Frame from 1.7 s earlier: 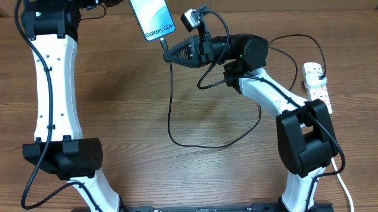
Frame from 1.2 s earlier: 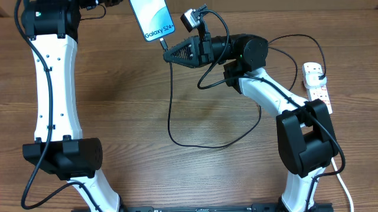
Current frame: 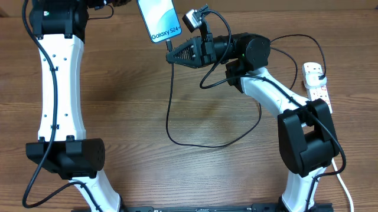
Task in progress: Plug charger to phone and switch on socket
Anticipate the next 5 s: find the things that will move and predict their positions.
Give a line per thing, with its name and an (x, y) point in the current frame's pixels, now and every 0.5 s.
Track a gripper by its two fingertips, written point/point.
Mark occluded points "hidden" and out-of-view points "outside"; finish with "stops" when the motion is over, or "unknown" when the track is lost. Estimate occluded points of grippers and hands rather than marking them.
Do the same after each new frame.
Galaxy S24+ phone: (158, 13) (158, 15) (159, 17) (156, 20) (137, 21) (139, 26) (157, 39) (178, 55) (186, 74) (189, 80) (189, 80)
black charger cable: (242, 92) (242, 93) (243, 94) (240, 94) (236, 94) (235, 95) (236, 99) (239, 104) (243, 108) stops
robot's left gripper: outside outside outside outside outside outside (161, 12)/(162, 12) (181, 41)/(181, 41) (192, 64)/(193, 64) (192, 67)/(192, 67) (190, 69)/(194, 67)
robot's right gripper: (168, 57)/(168, 57) (169, 58)/(169, 58) (169, 59)/(169, 59) (174, 50)/(167, 55) (181, 43)/(182, 59) (190, 75)/(206, 90) (221, 74)/(237, 89) (225, 67)/(236, 82) stops

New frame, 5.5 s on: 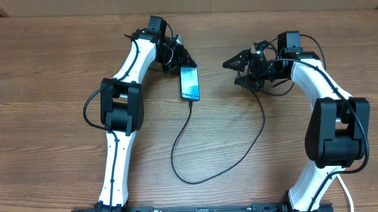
robot's left gripper: (189, 69)/(196, 65) (184, 71)/(202, 59) (181, 74)/(200, 61) (175, 77)/(195, 64) (164, 80)/(187, 71) (133, 42)/(170, 42) (126, 47)/(163, 47) stops
robot's right gripper: (224, 66)/(235, 81) (224, 66)/(235, 81) (224, 66)/(235, 81) (224, 66)/(235, 81) (224, 66)/(235, 81) (224, 66)/(235, 81) (224, 65)/(235, 79) (232, 58)/(249, 72) (270, 45)/(292, 59) (335, 46)/(353, 69) (342, 55)/(362, 74)

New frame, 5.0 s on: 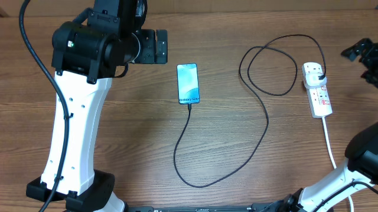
robot's right gripper: (342, 55)/(362, 74) (327, 66)/(345, 82) (318, 70)/(334, 85) (314, 70)/(330, 84) (308, 73)/(325, 86) (308, 72)/(326, 85) (304, 71)/(323, 83) (305, 71)/(324, 83) (304, 73)/(324, 85) stops

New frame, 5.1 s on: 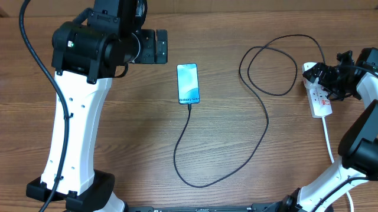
robot's left gripper: (125, 47)/(163, 47) (125, 47)/(163, 47) (125, 47)/(163, 47) (125, 47)/(163, 47) (125, 47)/(163, 47) (125, 47)/(163, 47) (125, 47)/(163, 47) (125, 47)/(163, 47) (125, 47)/(163, 47) (121, 37)/(160, 37) (111, 41)/(152, 40)
robot's right gripper: (304, 75)/(323, 88) (303, 75)/(322, 87) (301, 75)/(320, 87) (302, 76)/(320, 91) (334, 58)/(361, 74) (344, 54)/(374, 70) stops

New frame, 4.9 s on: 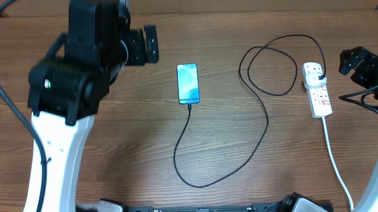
robot's left gripper: (111, 37)/(152, 36) (109, 47)/(148, 45) (97, 65)/(129, 58) (87, 96)/(110, 88) (84, 116)/(104, 109) (87, 123)/(111, 114) (107, 123)/(139, 126) (108, 122)/(140, 127) (105, 123)/(137, 126) stops

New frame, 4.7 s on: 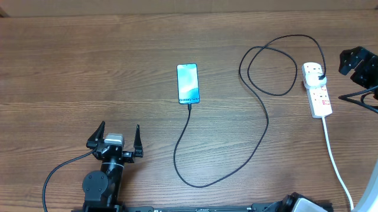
robot's right gripper: (343, 55)/(374, 70) (343, 55)/(374, 70) (343, 55)/(373, 70) (343, 55)/(373, 70) (343, 55)/(373, 70) (341, 50)/(372, 64) (307, 71)/(339, 76) (283, 106)/(315, 105) (274, 116)/(305, 113) (273, 120)/(303, 117) (274, 119)/(304, 117)

